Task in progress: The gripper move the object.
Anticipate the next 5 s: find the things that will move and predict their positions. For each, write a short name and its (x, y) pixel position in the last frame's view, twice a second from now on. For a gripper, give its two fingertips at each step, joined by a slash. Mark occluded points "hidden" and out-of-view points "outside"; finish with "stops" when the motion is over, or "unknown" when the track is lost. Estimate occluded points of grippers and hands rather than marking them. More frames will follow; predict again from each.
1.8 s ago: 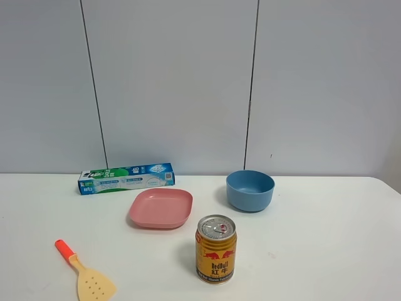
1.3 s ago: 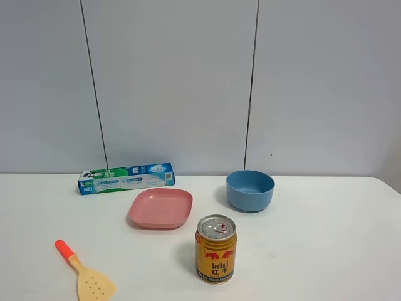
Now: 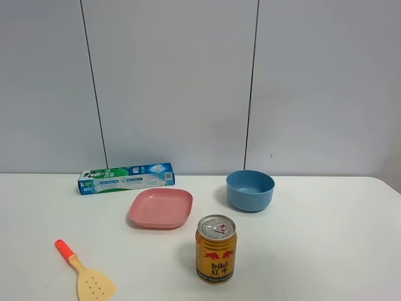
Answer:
gold Red Bull can: (216, 249) (216, 249) (216, 249) (216, 249) (216, 249) (216, 249) (216, 249) (216, 249) (216, 249) (217, 247) (222, 234)
black robot gripper: outside (325, 45)/(370, 65) (281, 91)/(327, 95) (220, 147)/(267, 138) (200, 187)/(244, 168) (192, 217)/(232, 191) (185, 237)/(223, 207) (188, 252)/(224, 220) (192, 261)/(227, 229) (196, 267)/(230, 235) (202, 248)/(236, 220)

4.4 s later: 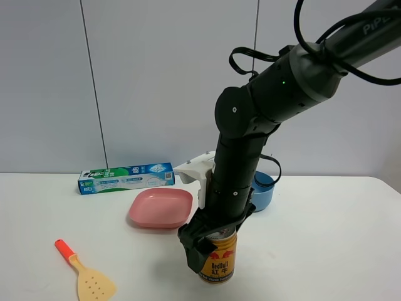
gold Red Bull can: (216, 249) (221, 235) (223, 202) (188, 132) (120, 124) (73, 186) (79, 195) (86, 205) (89, 207) (91, 206) (92, 209)
black robot gripper: (195, 269)/(229, 236) (202, 250)/(235, 221) (205, 213)/(239, 188) (167, 140)/(207, 124) (97, 131)/(137, 117) (51, 196)/(87, 178) (58, 209)/(92, 189) (67, 220)/(98, 198) (71, 222)/(102, 200) (72, 221)/(104, 199) (68, 205)/(105, 181)

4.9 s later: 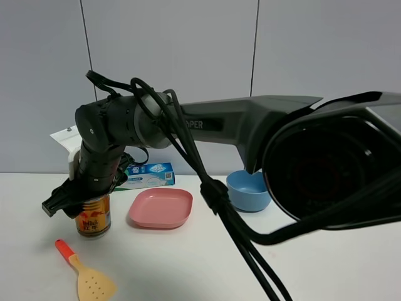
black robot gripper: (71, 216)/(107, 191) (59, 169)/(99, 149) (57, 96)/(105, 86) (65, 26)/(121, 25) outside outside outside outside outside outside outside

